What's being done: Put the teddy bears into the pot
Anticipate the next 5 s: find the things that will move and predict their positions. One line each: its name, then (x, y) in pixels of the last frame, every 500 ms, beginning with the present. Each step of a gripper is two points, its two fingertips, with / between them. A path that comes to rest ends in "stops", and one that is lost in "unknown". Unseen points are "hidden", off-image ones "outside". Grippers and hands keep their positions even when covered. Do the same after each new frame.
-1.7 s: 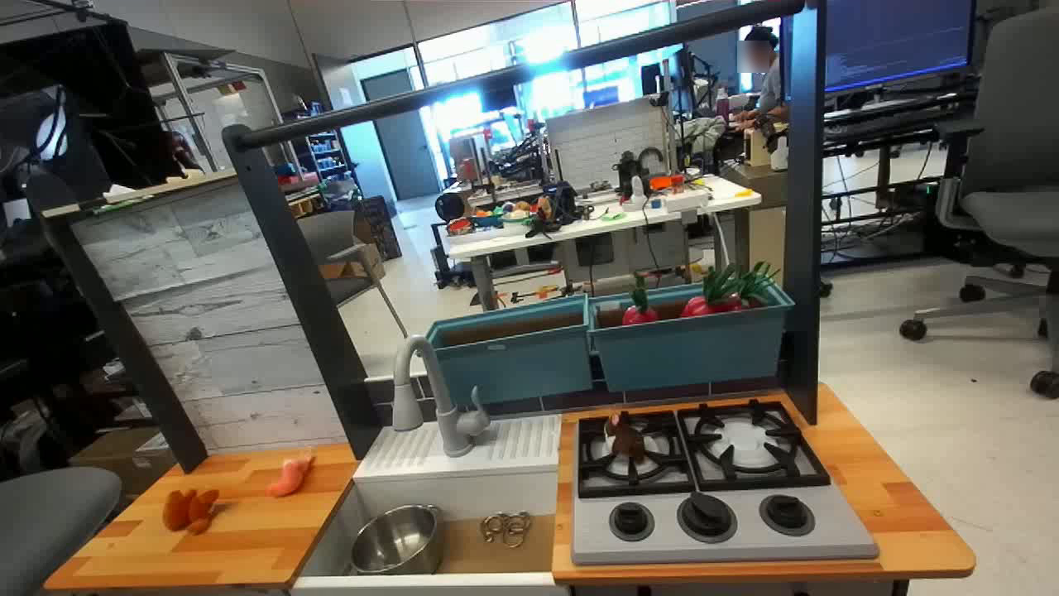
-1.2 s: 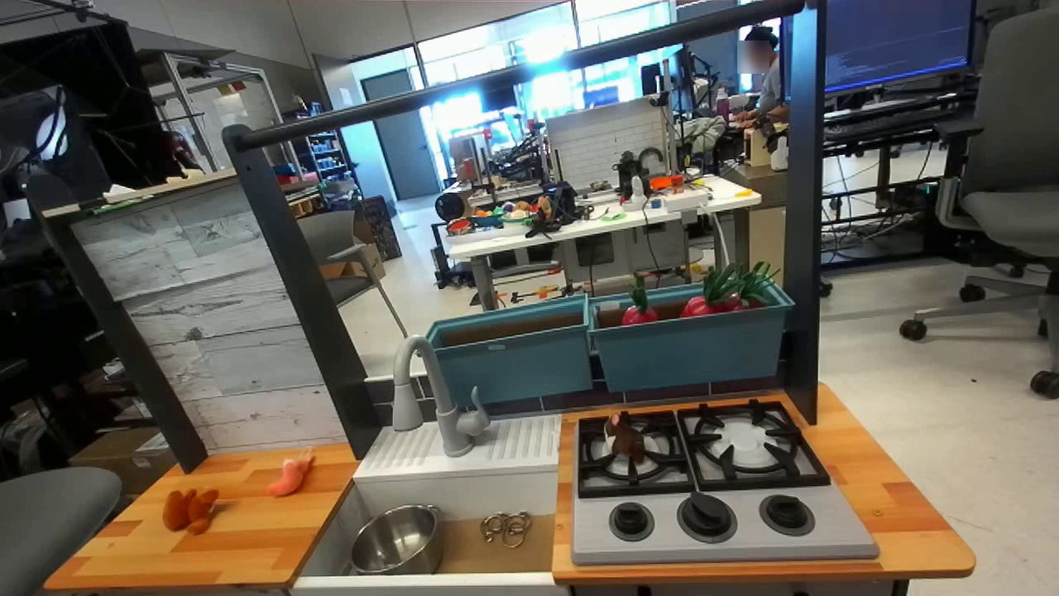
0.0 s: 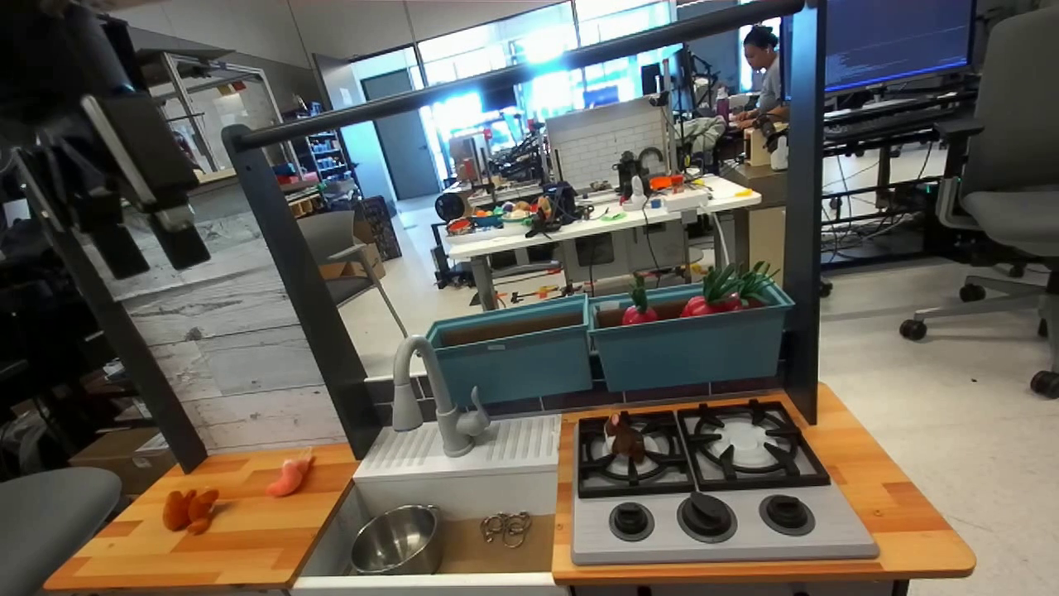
gripper: (196, 261)/(140, 273) (216, 264)/(159, 274) (257, 360)/(215, 351) (279, 466)/(248, 460) (296, 474)/(261, 476) (323, 449)/(267, 449) (298, 452)/(235, 451) (291, 450)/(234, 456) (307, 471)/(256, 471) (316, 470)/(280, 469) (309, 470)/(300, 470)

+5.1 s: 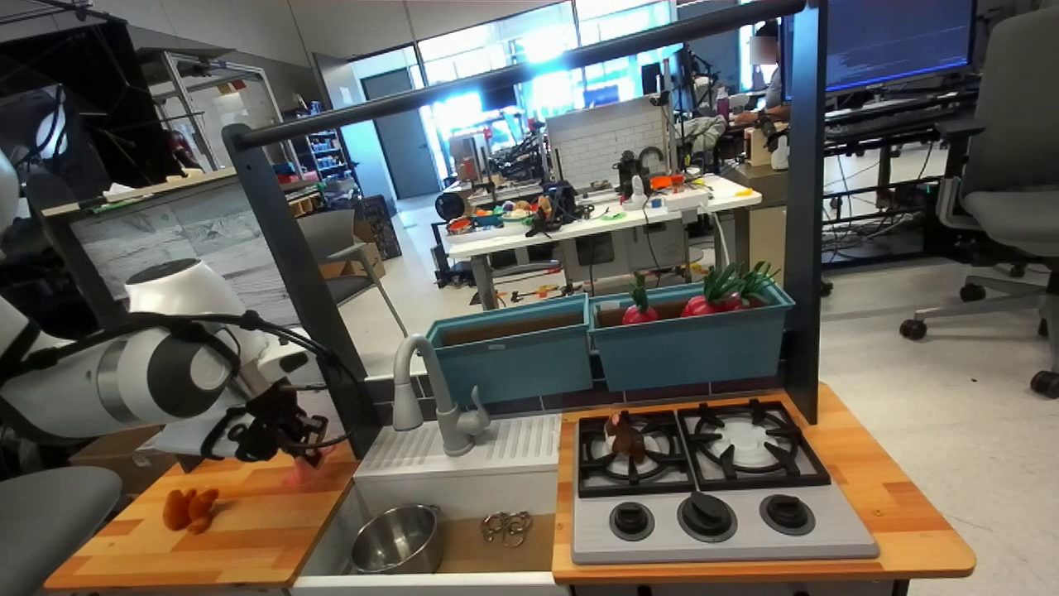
pink plush toy: (306, 472) (370, 473) (380, 521) (387, 543) (395, 546) stops
orange-brown teddy bear: (190, 510) (190, 510) (190, 510) (190, 510) (190, 510) (190, 510) (190, 510) (190, 510) (191, 508) (200, 481) (228, 435)
gripper: (317, 463)/(308, 463) (381, 465)/(374, 466) (393, 528)/(386, 529) (396, 517)/(366, 519) (318, 464)/(262, 471) (224, 450)/(160, 453) (229, 460)/(165, 463) (209, 494)/(147, 500) (207, 518)/(169, 522) (192, 503)/(185, 503) (206, 444)/(201, 445)

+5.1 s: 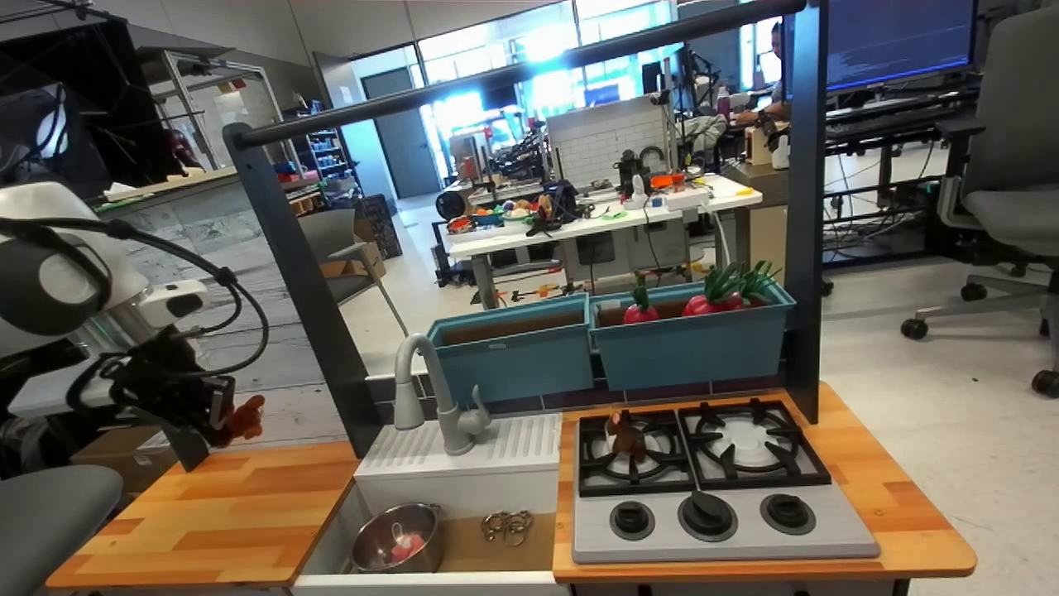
orange-brown teddy bear: (237, 422) (342, 461) (384, 499) (394, 530) stops
gripper: (225, 441)/(220, 442) (331, 482)/(327, 482) (370, 511)/(359, 510) (356, 495)/(319, 492) (365, 434)/(317, 433) (446, 418)/(400, 406) (451, 414)/(406, 401) (581, 371)/(525, 370) (596, 371)/(533, 380) (584, 405)/(527, 394) (569, 423)/(515, 403)

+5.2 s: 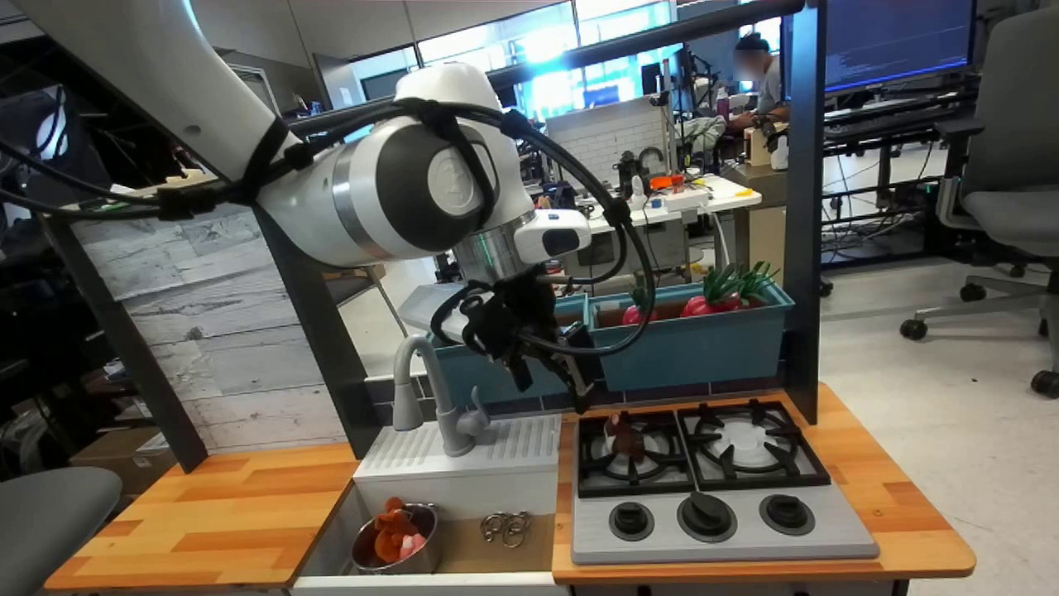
dark brown and white plush toy: (624, 437) (624, 437) (624, 437) (590, 434) (582, 435) (576, 435) (489, 476) (396, 519) (303, 563) (358, 536) (393, 526)
gripper: (585, 409)/(530, 391) (676, 437)/(614, 424) (679, 440)/(621, 428) (644, 442)/(593, 427) (624, 445)/(603, 437) (603, 444)/(596, 440) (561, 428)/(553, 426) (440, 480)/(431, 479) (339, 550)/(330, 550) (390, 513)/(382, 515) (425, 506)/(401, 510)

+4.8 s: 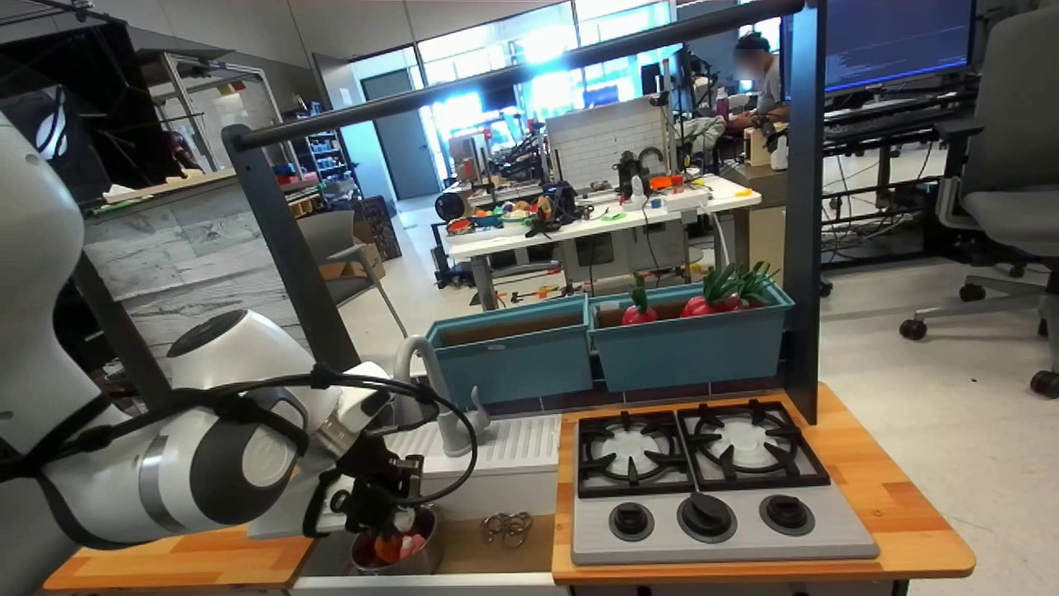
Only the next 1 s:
gripper: (417, 505)/(406, 507) (427, 487)/(385, 492) (414, 446)/(351, 447)

